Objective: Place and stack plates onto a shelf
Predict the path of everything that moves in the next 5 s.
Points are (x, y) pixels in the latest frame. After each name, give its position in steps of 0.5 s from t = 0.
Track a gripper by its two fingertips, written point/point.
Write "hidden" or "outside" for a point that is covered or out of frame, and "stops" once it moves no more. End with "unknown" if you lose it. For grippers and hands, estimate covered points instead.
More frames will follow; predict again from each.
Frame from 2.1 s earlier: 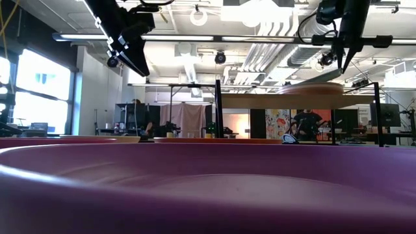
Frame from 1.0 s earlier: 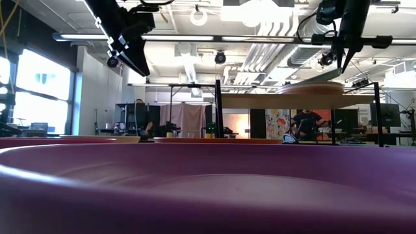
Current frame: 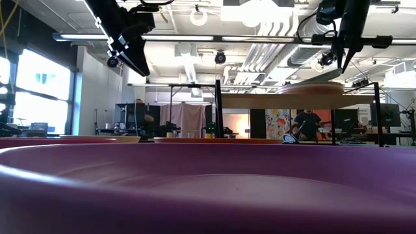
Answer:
robot's right gripper: (340, 74)/(341, 74) (339, 74)/(339, 74) (339, 73)/(339, 73) (337, 73)/(338, 73) (329, 71)/(343, 74) (325, 69)/(337, 73) (318, 70)/(329, 73) (317, 88)/(328, 89) (317, 88)/(328, 89) (318, 85)/(328, 86) (323, 86)/(334, 87)

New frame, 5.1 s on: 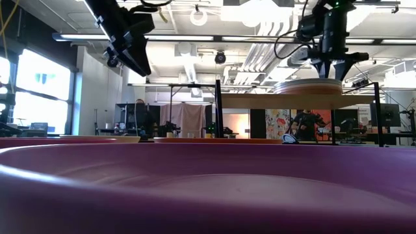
pale green plate: (308, 85) (309, 85) (309, 85) (309, 85) (311, 85) (314, 85) (317, 86) stops
peach plate: (308, 90) (309, 90) (309, 90) (309, 90) (311, 90) (314, 90) (317, 90) stops
robot's left gripper: (146, 76)/(150, 74) (146, 76)/(151, 74) (147, 76)/(151, 74) (147, 76)/(151, 74) (147, 76)/(151, 74) (147, 76)/(151, 74) (147, 76)/(151, 74) (126, 86)/(129, 85) (124, 87)/(128, 86) (121, 91)/(128, 89) (118, 118)/(124, 118)
robot's right gripper: (325, 87)/(336, 88) (327, 88)/(338, 87) (327, 87)/(339, 87) (307, 84)/(318, 85) (314, 90)/(326, 89) (330, 89)/(342, 87) (308, 78)/(319, 78) (287, 57)/(298, 60) (281, 47)/(292, 52) (284, 46)/(293, 51) (290, 47)/(297, 51)

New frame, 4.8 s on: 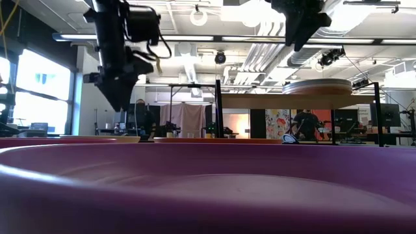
tan plate: (100, 140) (100, 140) (100, 140) (99, 140) (116, 124) (140, 71) (171, 47) (188, 36) (199, 31) (201, 34) (202, 36)
robot's left gripper: (120, 110)/(126, 110) (115, 127)/(120, 128) (108, 141)/(112, 144) (110, 143)/(110, 143) (113, 120)/(113, 120) (123, 69)/(123, 69) (142, 48)/(142, 48) (172, 39)/(172, 39) (166, 42)/(166, 42) (173, 43)/(173, 43) (173, 44)/(173, 44)
robot's right gripper: (288, 47)/(295, 51) (290, 45)/(298, 49) (291, 40)/(300, 45) (290, 40)/(300, 45) (280, 40)/(291, 45) (253, 36)/(264, 42) (236, 30)/(245, 38) (235, 31)/(244, 39) (237, 31)/(246, 38) (225, 35)/(234, 43) (229, 39)/(229, 40)

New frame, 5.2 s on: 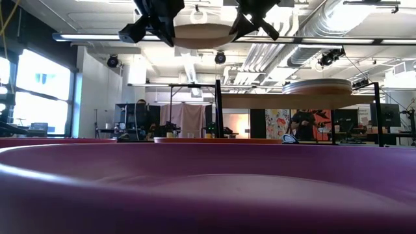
tan plate: (203, 36) (206, 42) (228, 55) (248, 71) (253, 81) (253, 85) stops
robot's left gripper: (174, 45)/(173, 46) (175, 41)/(172, 47) (171, 36)/(172, 42) (166, 46)/(168, 51) (163, 55)/(166, 60) (161, 59)/(164, 63) (161, 59)/(165, 63) (163, 62)/(167, 65) (131, 92)/(135, 93) (92, 117)/(94, 119) (81, 128)/(81, 130)
robot's right gripper: (229, 40)/(230, 40) (233, 44)/(233, 44) (253, 53)/(253, 53) (272, 68)/(272, 68) (277, 78)/(277, 78) (276, 87)/(276, 87) (275, 87)/(280, 88) (276, 80)/(281, 81) (271, 69)/(276, 72) (269, 68)/(273, 71) (268, 68)/(272, 70)

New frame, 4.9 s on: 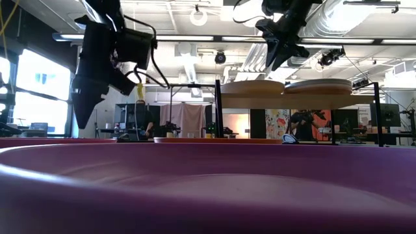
crimson plate: (47, 146) (47, 146) (47, 146) (50, 146) (52, 146) (55, 139) (59, 137) (65, 144) (79, 133) (111, 103) (155, 71)
robot's left gripper: (83, 125)/(83, 127) (68, 138)/(66, 140) (66, 139)/(65, 140) (70, 141)/(70, 141) (72, 141)/(72, 142) (78, 143)/(77, 144) (73, 149)/(72, 150) (82, 144)/(82, 144) (95, 123)/(95, 123) (112, 82)/(112, 82) (144, 49)/(144, 49)
robot's right gripper: (268, 67)/(272, 70) (268, 68)/(272, 70) (268, 68)/(272, 70) (268, 68)/(272, 70) (268, 68)/(272, 70) (268, 68)/(272, 70) (268, 68)/(272, 70) (268, 68)/(272, 70) (267, 67)/(271, 70) (247, 54)/(252, 59) (221, 27)/(225, 33)

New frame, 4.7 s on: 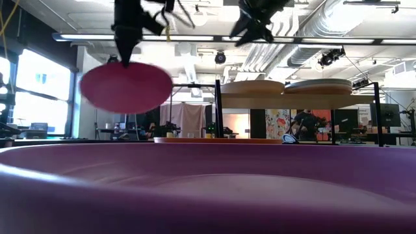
crimson plate: (126, 88) (175, 59) (195, 47) (202, 45) (205, 44) (217, 47) (236, 57) (249, 75) (252, 81) (252, 83) (252, 85)
robot's left gripper: (125, 68)/(125, 68) (158, 41)/(158, 41) (173, 35)/(173, 35) (178, 35)/(178, 35) (183, 34)/(185, 34) (183, 30)/(187, 30) (179, 23)/(183, 22) stops
robot's right gripper: (231, 41)/(236, 47) (221, 28)/(226, 33) (223, 30)/(227, 35) (226, 33)/(227, 34) (229, 37)/(229, 37) (238, 46)/(238, 46) (258, 52)/(258, 52) (275, 74)/(275, 74) (275, 79)/(275, 79) (273, 78)/(277, 80) (274, 71)/(278, 73)

